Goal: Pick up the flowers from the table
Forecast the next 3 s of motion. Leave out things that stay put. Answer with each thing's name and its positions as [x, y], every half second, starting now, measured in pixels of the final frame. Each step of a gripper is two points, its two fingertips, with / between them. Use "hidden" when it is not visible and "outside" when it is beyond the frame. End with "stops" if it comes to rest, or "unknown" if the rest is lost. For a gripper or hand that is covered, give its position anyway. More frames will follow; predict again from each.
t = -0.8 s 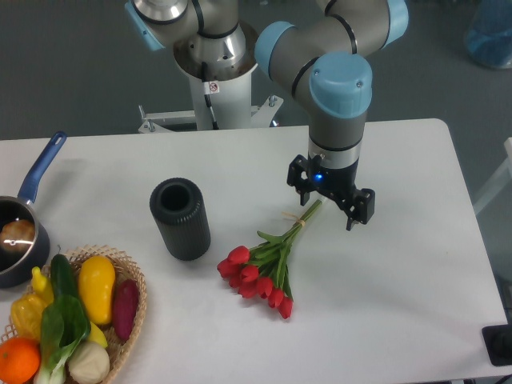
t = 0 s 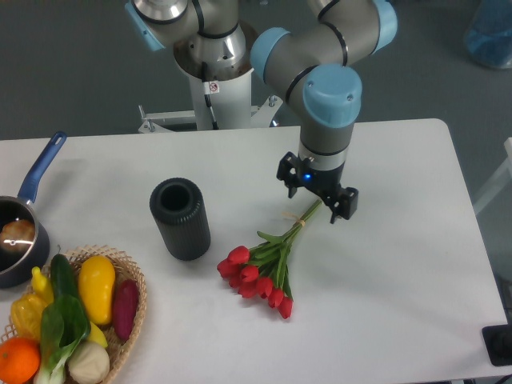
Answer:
bunch of red tulips: [272, 258] [272, 258] [272, 258] [276, 262] [296, 259] [321, 253] [346, 248]
robot gripper: [290, 197]/[332, 222] [266, 218]/[304, 243] [263, 237]/[301, 261] [271, 249]/[293, 262] [292, 245]/[309, 255] [317, 238]/[333, 245] [341, 230]/[357, 236]

